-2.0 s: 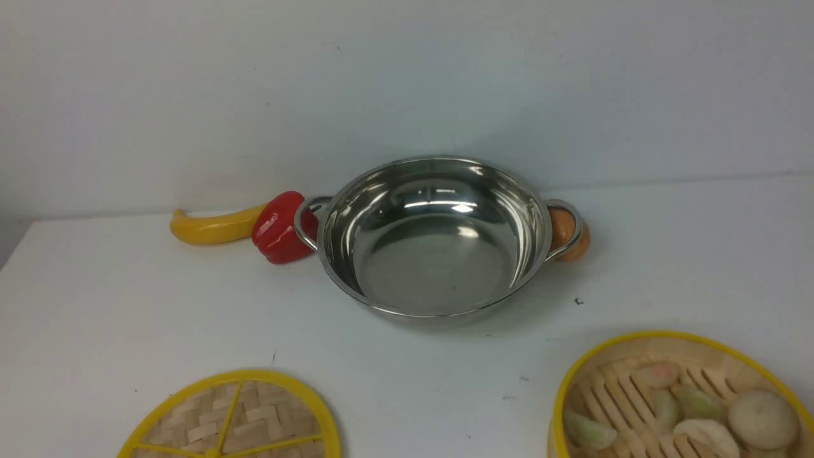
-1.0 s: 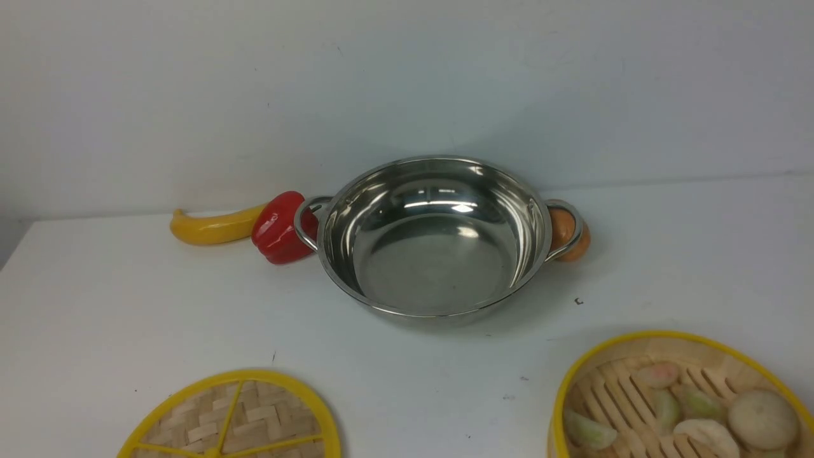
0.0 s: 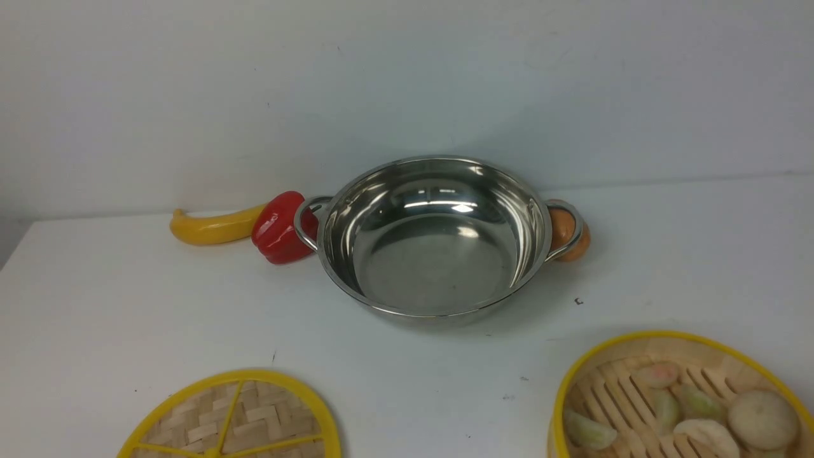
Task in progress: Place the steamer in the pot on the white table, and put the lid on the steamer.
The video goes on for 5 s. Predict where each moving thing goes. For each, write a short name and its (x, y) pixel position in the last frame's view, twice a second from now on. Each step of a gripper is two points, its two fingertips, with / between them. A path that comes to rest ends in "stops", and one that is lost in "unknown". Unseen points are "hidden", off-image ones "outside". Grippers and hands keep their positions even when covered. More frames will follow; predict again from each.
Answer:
robot's right gripper: outside outside outside outside outside outside outside outside (769, 338)/(790, 316) (757, 359)/(773, 338) (720, 322)/(746, 297)

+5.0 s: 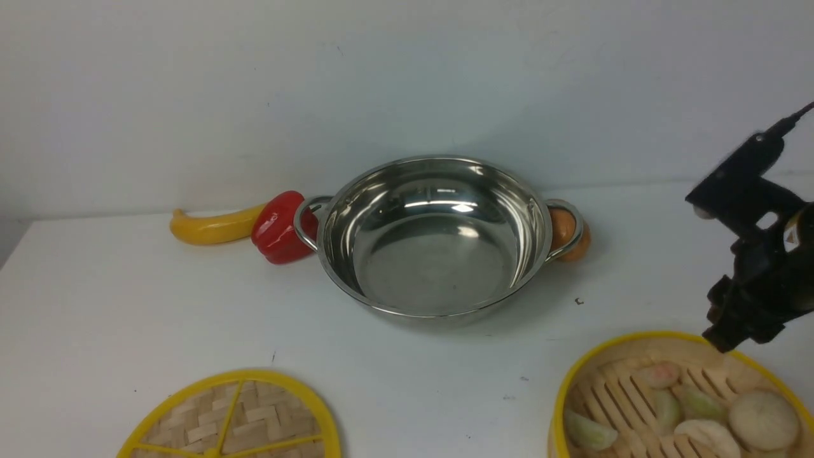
yellow-rimmed bamboo steamer with food: (691, 448) (691, 448) (691, 448) (688, 436) (682, 415) (651, 368) (607, 324) (551, 233) (480, 242) (452, 223) (438, 205)
robot's right gripper: (720, 322)/(746, 297) (720, 360)/(737, 338) (713, 379)/(724, 359) (714, 360)/(719, 352) (745, 359)/(749, 355) (717, 298)/(722, 295) (681, 280)/(685, 278) (630, 191)/(635, 189) (554, 197)/(558, 195) (521, 182)/(525, 180) (510, 169)/(514, 167)

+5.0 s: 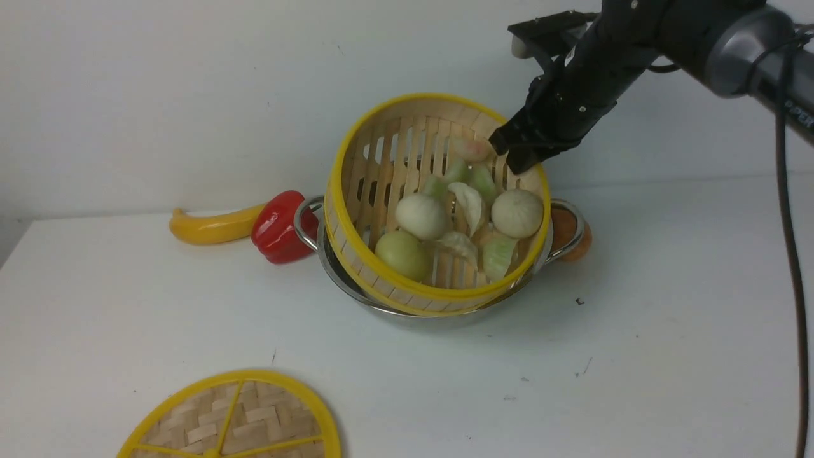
yellow-rimmed bamboo steamer with food: (438, 205) (444, 204) (441, 195) (439, 202) (439, 220) (437, 225) (436, 229) stops
robot's right gripper: (510, 169)/(514, 167) (516, 168)/(520, 166) (514, 159)/(518, 157) (508, 168)/(512, 166) (506, 195)/(510, 194) (507, 206)/(511, 205) (496, 201)/(516, 194) (498, 100)/(522, 93) outside outside outside

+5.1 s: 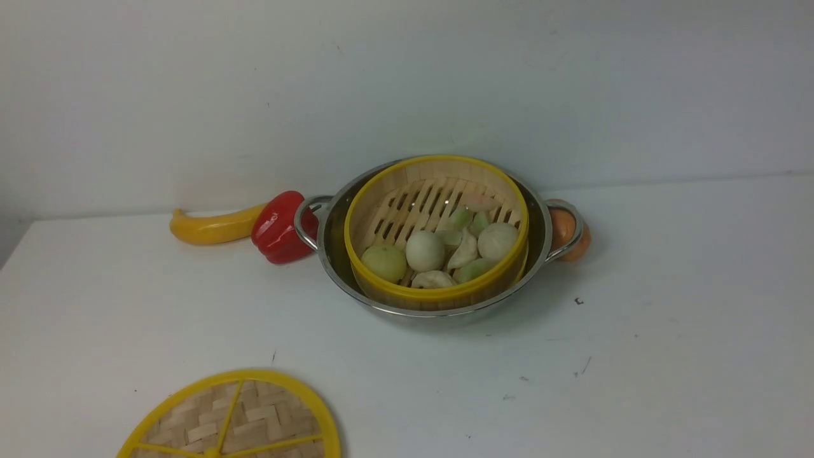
robot's left gripper: outside outside outside outside outside outside outside (40, 454)/(67, 432) outside/(8, 407) outside (81, 420)/(122, 403)

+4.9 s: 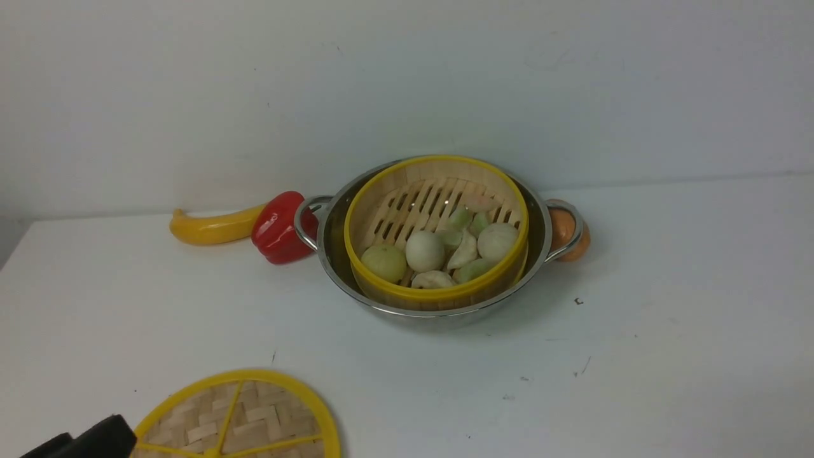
yellow-rimmed woven bamboo lid: (226, 455) (226, 455) (226, 455) (226, 455) (226, 455) (225, 454) (228, 327) (340, 210) (409, 192) (422, 205) (425, 207)
robot's left gripper: (65, 423)/(101, 404) (119, 425)/(168, 425) (175, 418)/(215, 419) (215, 422)/(254, 427) (218, 440)/(248, 443) (229, 430)/(240, 431) (225, 294)/(236, 296) (339, 136)/(349, 140) (424, 146)/(433, 152) (433, 161)/(441, 166) (436, 162)/(444, 167)

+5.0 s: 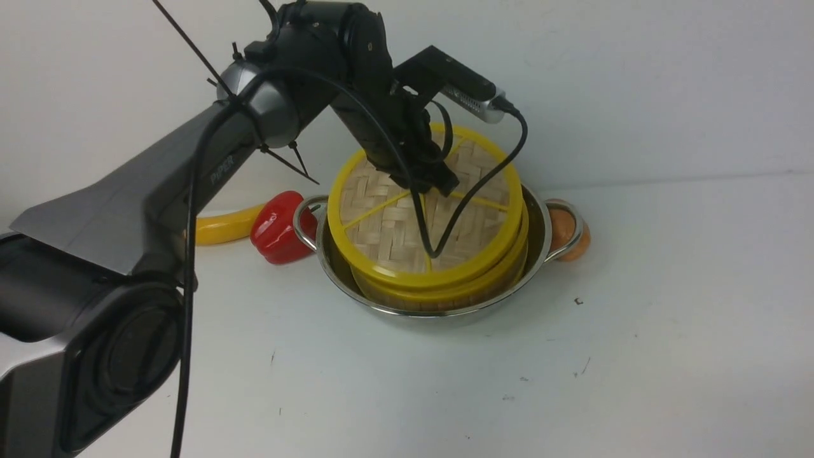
robot's left gripper: (436, 162)/(444, 167) (435, 164)/(444, 169) (437, 162)/(445, 168) (442, 158)/(450, 164) (436, 130)/(445, 136) (450, 166)/(457, 171) (444, 167)/(452, 173) (444, 162)/(452, 168) (444, 170)/(452, 176) (445, 168)/(453, 174) (428, 155)/(458, 179)

